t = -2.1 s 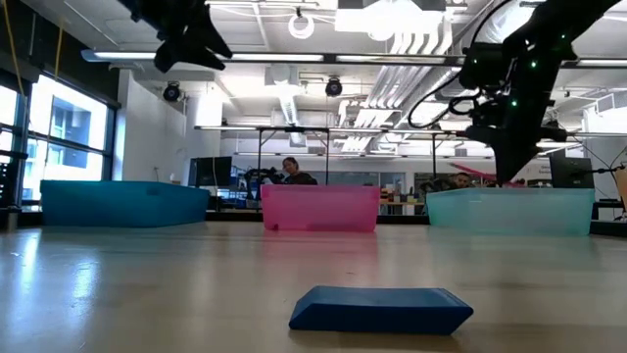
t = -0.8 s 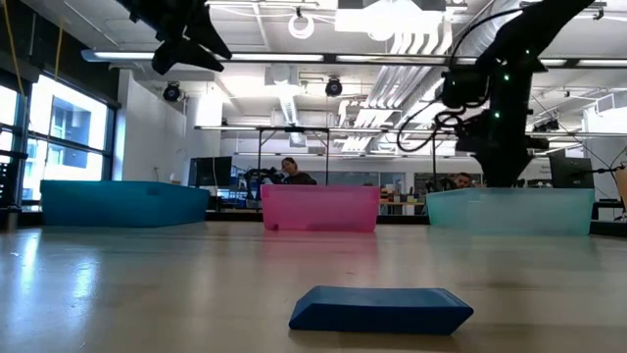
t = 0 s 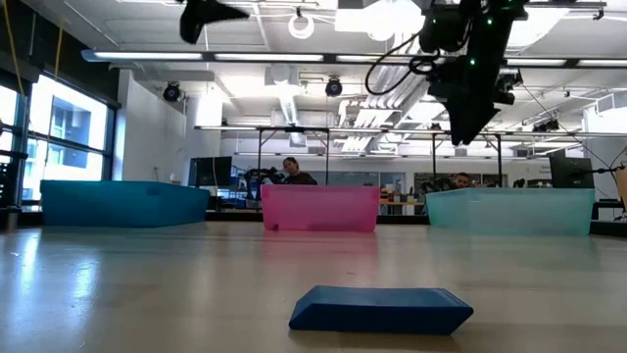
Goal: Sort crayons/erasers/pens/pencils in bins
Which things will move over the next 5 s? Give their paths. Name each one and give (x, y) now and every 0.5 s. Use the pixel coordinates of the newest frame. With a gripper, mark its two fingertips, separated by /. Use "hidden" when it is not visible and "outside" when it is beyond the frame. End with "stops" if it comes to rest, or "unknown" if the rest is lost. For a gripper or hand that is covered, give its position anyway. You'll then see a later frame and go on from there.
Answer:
blue eraser: (380, 310) (380, 310) (380, 310) (380, 310) (380, 310) (380, 310) (380, 310) (380, 310) (380, 310) (380, 310) (399, 300)
robot's left gripper: (250, 20)/outside outside (209, 51)/(214, 36) (179, 71)/(182, 61) (180, 71)/(180, 62) (180, 71)/(180, 62) (180, 71)/(180, 62) (176, 72)/(176, 64) stops
robot's right gripper: (457, 146)/(466, 146) (448, 127)/(458, 130) (406, 58)/(415, 73) outside outside/(367, 6) (393, 18)/(384, 48) (384, 92)/(370, 121) (360, 191)/(345, 208) (365, 292)/(356, 280) outside/(396, 328) (429, 343)/(424, 334)

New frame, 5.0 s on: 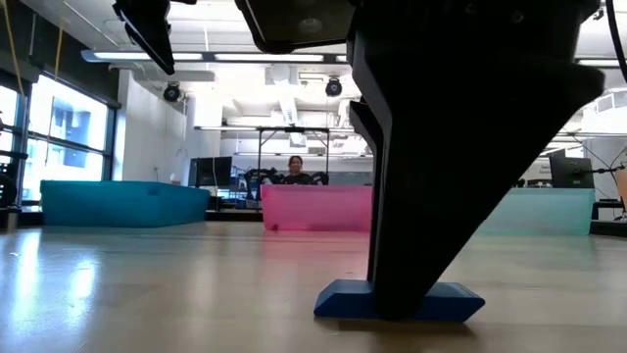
blue eraser: (399, 300) (442, 296) (522, 210) hidden hidden hidden hidden hidden hidden hidden hidden
robot's left gripper: (173, 74)/(172, 66) (172, 74)/(171, 66) (172, 74)/(172, 67) (173, 74)/(174, 68) (174, 74)/(175, 68) (189, 68)/(195, 59) (225, 63)/(234, 47) (223, 74)/(226, 53) (174, 38)/(171, 27) (134, 22)/(134, 22) outside
robot's right gripper: (429, 343)/(424, 334) (442, 296)/(435, 290) (506, 208)/(498, 205) (531, 133)/(525, 132) (620, 95)/(617, 96) outside outside outside outside outside/(616, 10) outside

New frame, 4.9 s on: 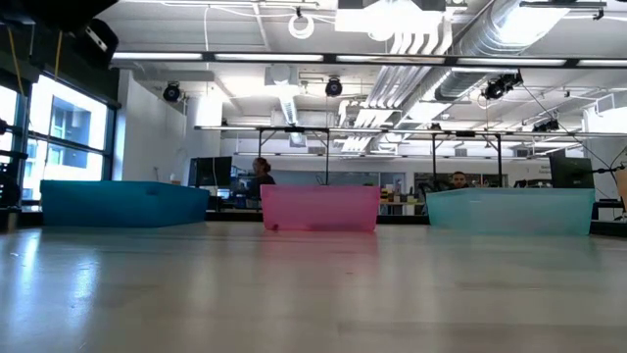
robot's left gripper: outside (134, 2)/(134, 2) (148, 41)/(148, 41) (150, 46)/(150, 46) (157, 53)/(157, 53) (156, 52)/(156, 52) (156, 52)/(156, 52) (161, 62)/(161, 62) stops
robot's right gripper: outside outside outside (514, 24)/(519, 40) (501, 47)/(505, 69) outside/(486, 15) (502, 17)/(498, 36) (502, 62)/(500, 79) (498, 83)/(496, 100) (496, 88)/(492, 104) (495, 92)/(491, 106)

